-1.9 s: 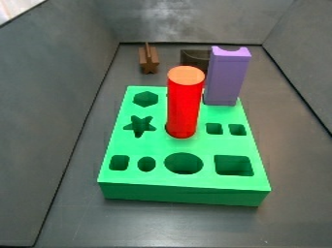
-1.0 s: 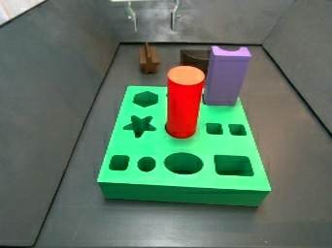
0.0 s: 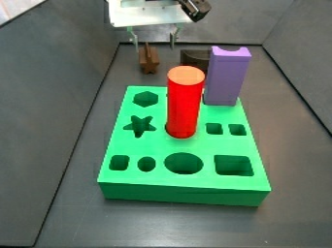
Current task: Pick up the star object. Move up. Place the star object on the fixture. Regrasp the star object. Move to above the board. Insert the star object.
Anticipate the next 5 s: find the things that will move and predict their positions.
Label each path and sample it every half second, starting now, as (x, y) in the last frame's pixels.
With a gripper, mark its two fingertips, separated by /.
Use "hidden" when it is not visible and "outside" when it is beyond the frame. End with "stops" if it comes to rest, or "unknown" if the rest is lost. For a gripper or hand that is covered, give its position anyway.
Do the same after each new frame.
brown star peg: (149, 59) (150, 59) (151, 59) (151, 58) (151, 57) (151, 49) (151, 33) (150, 16) (149, 0) (162, 3) (176, 5)
gripper: (171, 49)/(141, 52) (170, 60)/(141, 63) (168, 70)/(140, 73) (158, 68)/(146, 70) (159, 67)/(146, 68) (160, 60)/(147, 62) (160, 45)/(146, 46) (160, 26)/(146, 27) (159, 5)/(144, 6) (170, 11)/(154, 12) (187, 16)/(170, 17)

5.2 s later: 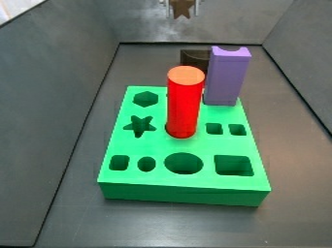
brown star peg: (182, 6) (194, 4) (205, 0) (205, 7) (205, 14) (204, 27) (204, 42) (203, 51) stops
gripper: (193, 16)/(176, 17) (205, 10)/(189, 11) (216, 6)/(200, 8) (220, 6)/(204, 7) (219, 10)/(203, 11) (215, 39)/(200, 38) (216, 52)/(202, 52) (223, 53)/(196, 53) (230, 36)/(196, 36) (235, 11)/(199, 11) (240, 2)/outside

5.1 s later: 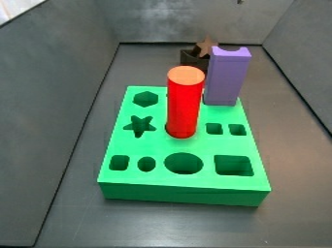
brown star peg: (203, 51) (203, 51) (203, 51) (203, 51) (203, 51) (203, 51) (203, 51) (203, 51) (203, 51) (203, 51) (206, 37)
gripper: (240, 2)/outside (238, 3)/outside (236, 2)/outside outside outside outside (225, 15)/(191, 14) (221, 38)/(189, 38) (219, 54)/(189, 55) (219, 55)/(190, 56) (215, 43)/(201, 43)

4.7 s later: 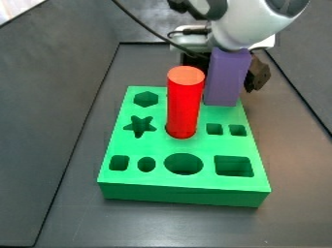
brown star peg: (203, 51) (208, 29) (211, 8) hidden hidden hidden hidden hidden (165, 0) (157, 4) (149, 18)
gripper: (211, 55)/(198, 55) (216, 34)/(202, 34) (220, 8)/(205, 7) outside outside outside outside outside outside outside (164, 7)/(134, 5)

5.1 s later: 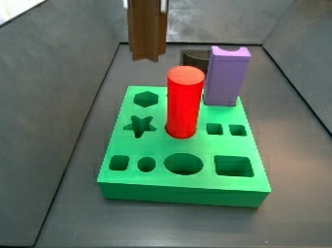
brown star peg: (147, 22) (144, 36) (137, 52) (132, 66) (137, 77) (136, 81) (136, 88) (137, 93) (137, 98) (136, 100) (137, 101)
gripper: (163, 10)/(134, 8) (158, 34)/(130, 32) (150, 49)/(123, 48) (144, 65)/(117, 63) (151, 75)/(124, 73) (148, 81)/(122, 79) (149, 87)/(123, 85) (151, 97)/(127, 95) (152, 96)/(127, 97) (152, 95)/(129, 100) (154, 99)/(133, 107)

